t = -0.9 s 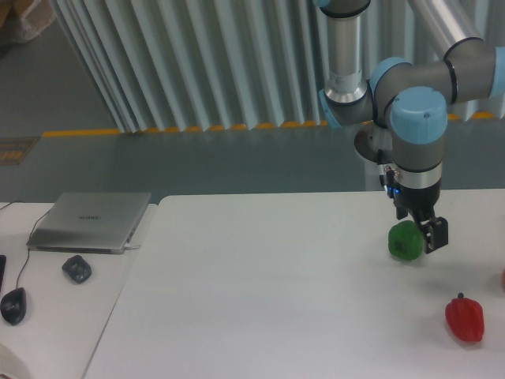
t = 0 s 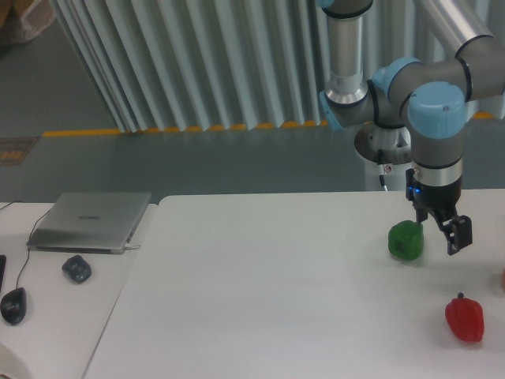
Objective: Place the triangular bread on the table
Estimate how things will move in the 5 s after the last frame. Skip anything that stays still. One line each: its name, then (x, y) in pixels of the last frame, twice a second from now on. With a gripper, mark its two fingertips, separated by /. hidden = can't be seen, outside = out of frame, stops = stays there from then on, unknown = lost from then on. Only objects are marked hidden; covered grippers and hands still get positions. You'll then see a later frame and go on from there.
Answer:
gripper: (454, 249)/(424, 221) outside outside outside outside outside outside outside outside outside outside

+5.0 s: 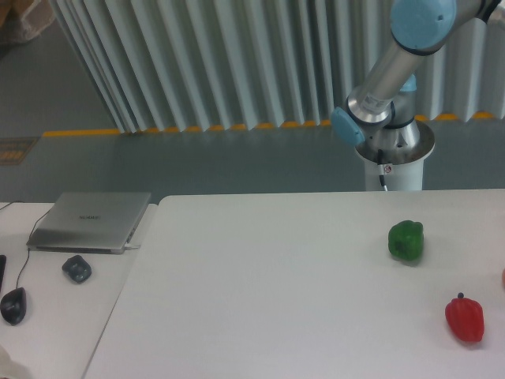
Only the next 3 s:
triangular bread: hidden hidden hidden hidden (465, 259) (456, 271) (456, 276)
gripper: outside outside outside outside (464, 249)/(464, 249) (455, 260)/(455, 260) (470, 275)/(441, 245)

